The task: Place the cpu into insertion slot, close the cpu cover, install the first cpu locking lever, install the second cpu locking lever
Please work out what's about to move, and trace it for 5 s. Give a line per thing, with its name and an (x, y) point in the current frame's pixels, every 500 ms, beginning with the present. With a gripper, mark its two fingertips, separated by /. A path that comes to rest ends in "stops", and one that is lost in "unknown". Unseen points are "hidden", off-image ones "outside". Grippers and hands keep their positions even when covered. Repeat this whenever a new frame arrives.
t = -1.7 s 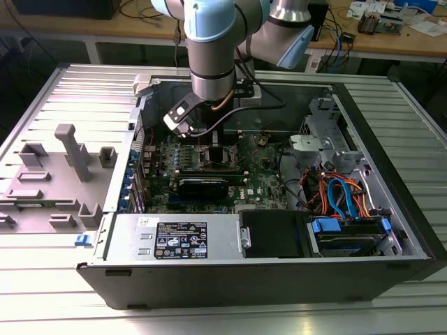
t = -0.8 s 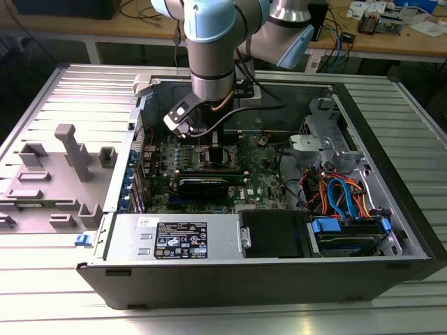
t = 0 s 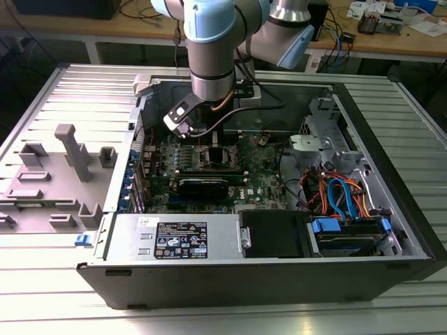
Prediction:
gripper: (215, 165)/(215, 151) (215, 165)/(215, 151) (215, 165)/(215, 151) (216, 165)/(215, 151) (216, 165)/(216, 151) (216, 166)/(216, 150) (216, 166)/(216, 150) (216, 164)/(215, 147) (215, 160)/(215, 149) (215, 153)/(215, 152) (215, 152)/(215, 152)

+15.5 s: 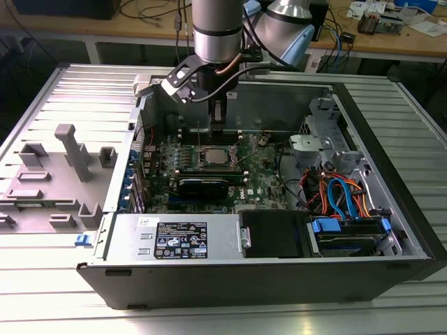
gripper: (216, 135)/(216, 135) (216, 135)/(216, 134) (217, 135)/(217, 134) (218, 135)/(218, 134) (218, 134)/(218, 134) (219, 134)/(219, 134) (225, 134)/(225, 134) (233, 135)/(233, 134) (236, 135)/(236, 135) (239, 135)/(239, 135) (246, 135)/(246, 135)

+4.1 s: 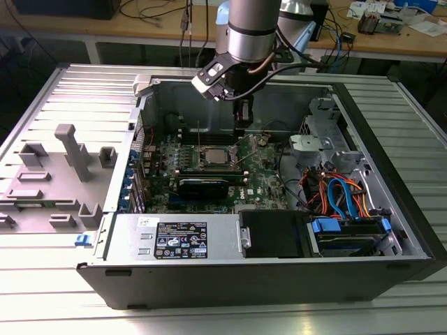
gripper: (237, 135)/(237, 135) (241, 135)/(241, 135) (252, 135)/(252, 135) (257, 135)/(257, 135) (261, 136)/(261, 135) (263, 136)/(263, 136) (264, 137)/(264, 136) (264, 138)/(263, 138) stops

